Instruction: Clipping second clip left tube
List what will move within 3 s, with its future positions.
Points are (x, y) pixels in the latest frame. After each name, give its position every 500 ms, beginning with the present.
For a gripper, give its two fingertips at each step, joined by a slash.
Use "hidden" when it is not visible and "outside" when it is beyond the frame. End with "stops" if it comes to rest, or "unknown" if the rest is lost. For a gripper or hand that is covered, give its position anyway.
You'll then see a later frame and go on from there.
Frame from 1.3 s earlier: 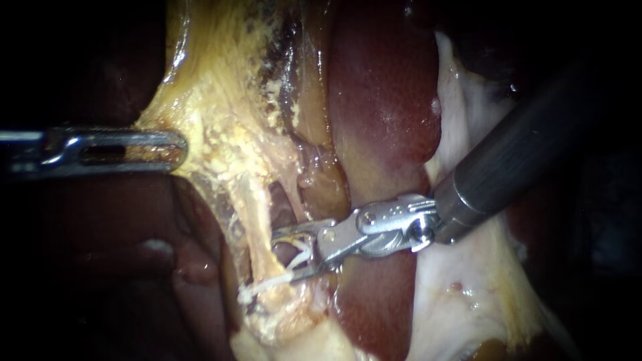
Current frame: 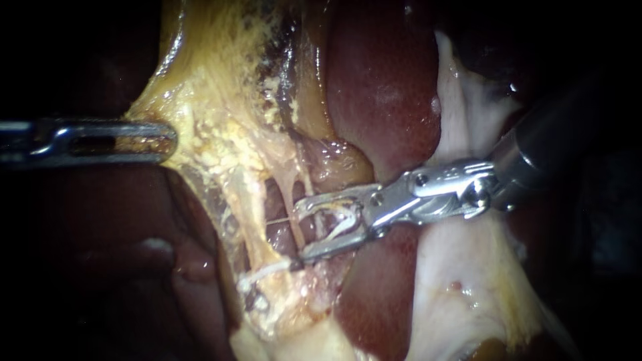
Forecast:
white surgical clip: (324, 225) (318, 226) (298, 242) (278, 261) (266, 276) (262, 278) (259, 281)
right gripper: (294, 210)/(293, 264) (288, 207)/(285, 265) (271, 222)/(266, 279) (252, 242)/(247, 297) (239, 261)/(241, 310) (235, 267)/(237, 310) (234, 273)/(235, 313)

